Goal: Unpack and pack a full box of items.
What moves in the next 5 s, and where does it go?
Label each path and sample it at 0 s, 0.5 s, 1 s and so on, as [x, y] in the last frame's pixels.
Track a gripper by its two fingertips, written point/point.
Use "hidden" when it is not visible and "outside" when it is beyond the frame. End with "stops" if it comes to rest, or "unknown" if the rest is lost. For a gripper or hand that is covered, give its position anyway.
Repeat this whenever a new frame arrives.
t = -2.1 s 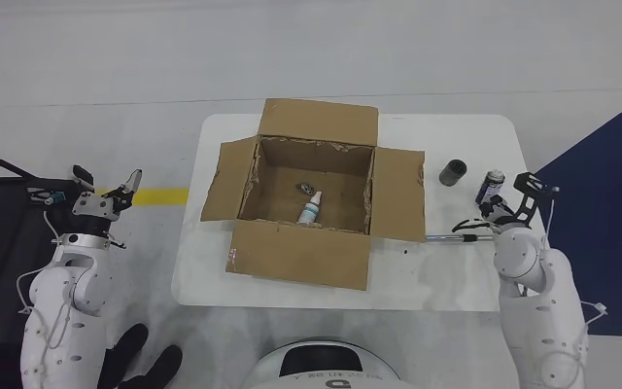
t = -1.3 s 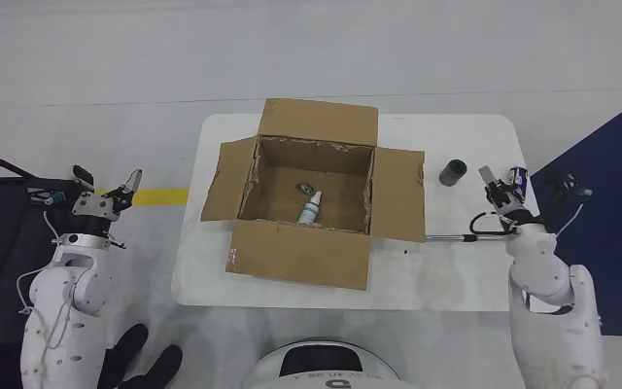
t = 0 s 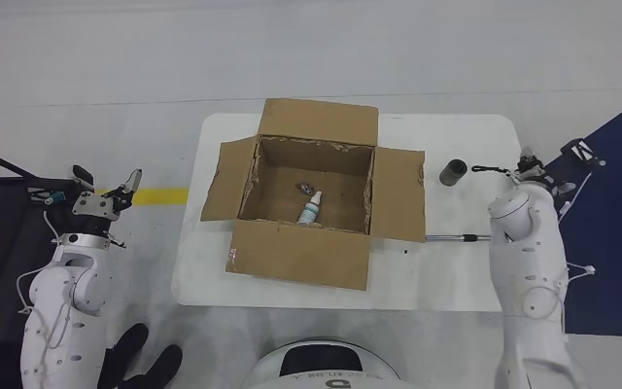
blue spray can: hidden hidden [519, 185] [519, 186] [518, 185] [516, 182] [515, 168] [504, 161] [470, 157] [397, 154] [351, 169]
robot's right gripper: [527, 145]/[567, 188] [530, 146]/[573, 187] [520, 156]/[567, 186] [503, 164]/[554, 186] [513, 175]/[532, 182] [513, 169]/[529, 177] [517, 149]/[528, 159] [501, 143]/[502, 153] [480, 138]/[484, 146] [369, 145]/[380, 146] [336, 155]/[350, 154]

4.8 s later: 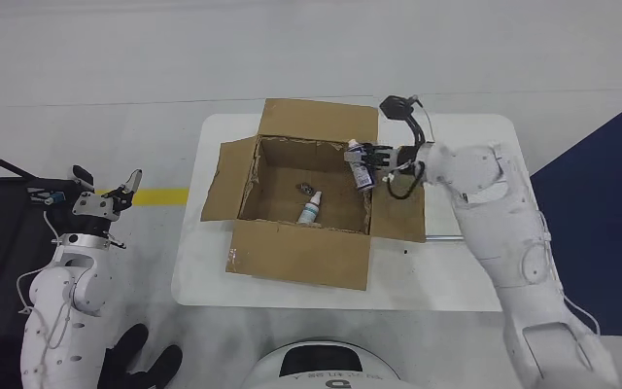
blue spray can: [361, 165] [337, 174] [316, 183] [326, 181] stops
dark cylindrical socket: hidden hidden hidden [453, 173] [453, 173] [453, 173] [453, 170] [455, 154] [436, 145] [372, 169] [341, 190]
robot's right gripper: [346, 155]/[358, 154] [323, 163]/[337, 161] [316, 160]/[345, 158] [427, 147]/[440, 155] [473, 162]/[489, 182] [460, 163]/[479, 176] [454, 167]/[470, 176] [466, 161]/[466, 162] [451, 139]/[451, 139] [378, 163]/[379, 162] [342, 184]/[343, 183]

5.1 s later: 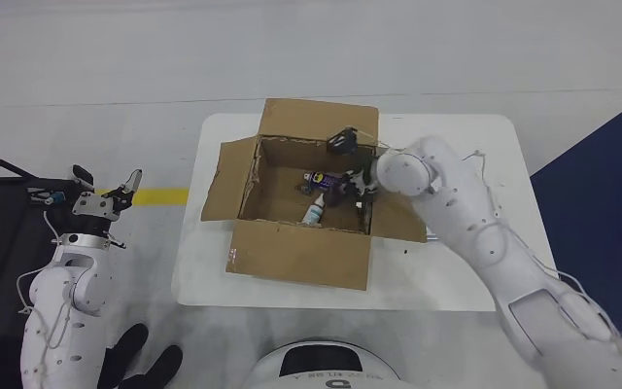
robot's right gripper: [342, 186]/[342, 186] [334, 194]/[346, 183] [358, 166]/[403, 146] [472, 179]/[499, 179] [476, 181]/[511, 183] [471, 235]/[520, 210] [462, 247]/[485, 206] [464, 243]/[471, 223] [470, 251]/[473, 229] [468, 250]/[469, 227] [466, 243]/[467, 231]

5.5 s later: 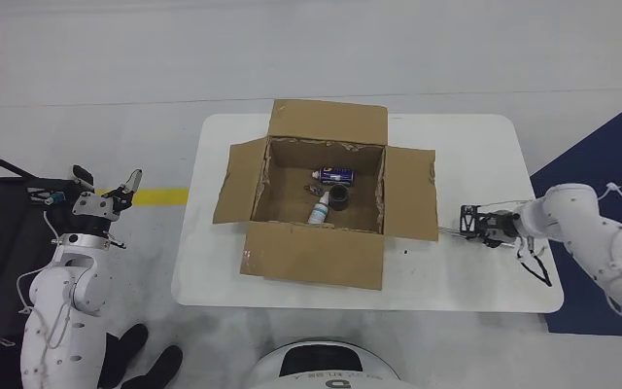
metal rod with black collar: [473, 236] [478, 237] [482, 237] [479, 236] [478, 235] [480, 232] [491, 223] [503, 209] [505, 192] [459, 190] [388, 183]
robot's right gripper: [470, 233]/[470, 232] [483, 226]/[484, 226] [482, 235]/[482, 234] [477, 236]/[481, 227] [472, 236]/[478, 226] [477, 230]/[477, 230] [487, 219]/[488, 218] [496, 198]/[496, 198] [500, 181]/[499, 181] [465, 181]/[465, 181] [378, 170]/[378, 170]

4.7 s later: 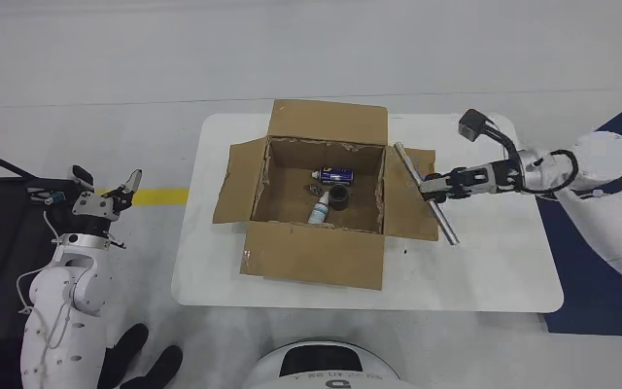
metal rod with black collar: [427, 194] [362, 176] [339, 191] [324, 203] [319, 202] [320, 197] stops
cardboard box: [323, 194] [323, 194] [323, 194] [323, 194] [323, 194] [323, 194] [322, 194] [318, 194] [312, 194] [307, 192] [306, 191]
robot's left gripper: [75, 168]/[141, 171] [75, 168]/[141, 171] [75, 168]/[141, 172] [75, 168]/[141, 171] [78, 168]/[145, 173] [116, 171]/[177, 188] [152, 179]/[207, 204] [165, 183]/[217, 208] [186, 192]/[230, 226] [181, 184]/[227, 220] [162, 155]/[221, 190]
robot's right gripper: [420, 189]/[420, 189] [359, 173]/[359, 173] [338, 184]/[338, 184] [315, 187]/[343, 182] [382, 138]/[405, 150] [437, 152]/[449, 176] [442, 144]/[427, 178] [392, 157]/[386, 177] [368, 164]/[372, 184] [362, 166]/[370, 186] [345, 173]/[366, 190]

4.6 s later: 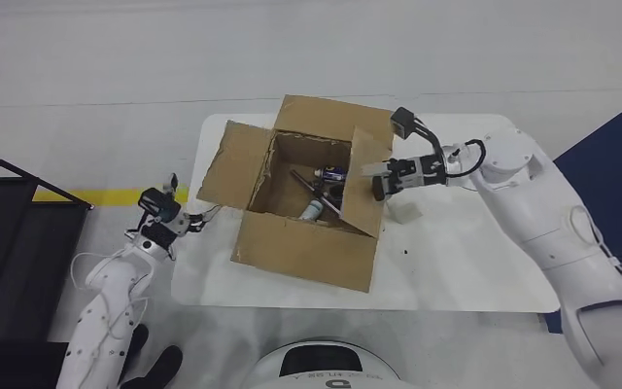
cardboard box: [305, 192] [306, 191] [310, 191] [313, 192] [315, 193] [314, 201] [313, 206] [313, 205] [316, 193] stops
robot's left gripper: [171, 173]/[222, 206] [171, 155]/[228, 191] [207, 155]/[254, 197] [197, 155]/[246, 195] [194, 156]/[244, 196] [161, 158]/[216, 190] [187, 184]/[223, 232] [216, 178]/[249, 229] [221, 164]/[257, 216] [203, 132]/[251, 172] [210, 125]/[257, 161]
robot's right gripper: [359, 170]/[369, 189] [344, 173]/[366, 189] [364, 163]/[377, 180] [372, 160]/[381, 179] [390, 113]/[397, 146] [406, 98]/[384, 130] [383, 132]/[378, 158] [378, 132]/[376, 161] [397, 112]/[383, 144] [416, 113]/[392, 143] [410, 120]/[389, 148]

